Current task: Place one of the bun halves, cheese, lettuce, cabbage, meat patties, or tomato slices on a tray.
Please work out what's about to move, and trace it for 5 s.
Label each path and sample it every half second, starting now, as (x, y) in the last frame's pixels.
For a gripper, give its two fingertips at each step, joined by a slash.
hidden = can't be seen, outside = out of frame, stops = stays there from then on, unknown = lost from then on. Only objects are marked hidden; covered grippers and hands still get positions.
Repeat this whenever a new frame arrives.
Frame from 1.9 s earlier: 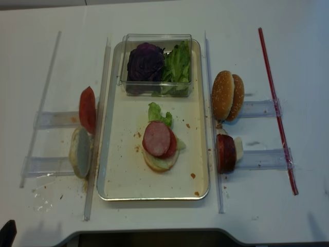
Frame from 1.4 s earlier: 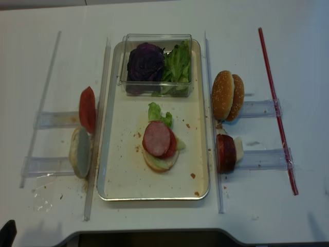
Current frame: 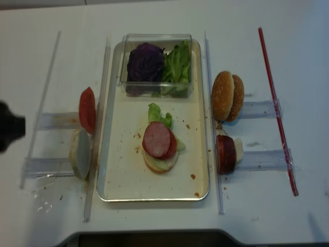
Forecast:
purple cabbage leaf: (146, 62) (146, 62) (146, 62) (146, 62) (146, 62) (146, 62) (146, 63) (146, 61) (146, 58) (139, 51) (137, 77)
black robot gripper: (4, 117)/(21, 134) (46, 89)/(66, 102) (88, 60)/(111, 69) (112, 53)/(135, 59) (125, 59)/(144, 63) (135, 63)/(149, 66) (140, 64)/(147, 65) (142, 59)/(147, 60) (144, 53)/(148, 53) (138, 49)/(143, 50) (137, 75)/(142, 75)

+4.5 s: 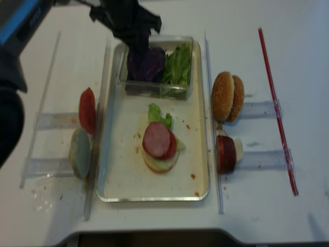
purple cabbage leaf: (139, 50) (136, 78) (134, 106) (150, 131) (158, 133) (160, 134) (163, 136) stops
black robot gripper: (138, 49)/(143, 50) (137, 76)/(142, 76) (136, 102)/(141, 102) (153, 126)/(158, 125) (161, 129)/(166, 128) (161, 131)/(167, 130) (153, 130)/(167, 133) (147, 128)/(166, 134) (140, 128)/(158, 133) (138, 126)/(155, 132) (132, 117)/(151, 123)

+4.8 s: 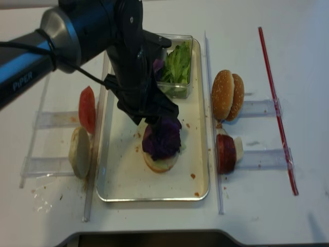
black robot gripper: (138, 125)/(156, 130) (127, 110)/(145, 115) (116, 95)/(135, 100) (96, 85)/(116, 90) (65, 83)/(87, 86) (34, 81)/(58, 83) (13, 135)/(35, 141) (3, 189)/(18, 204) (11, 216)/(16, 244) (22, 216)/(21, 246) (23, 219)/(22, 246)

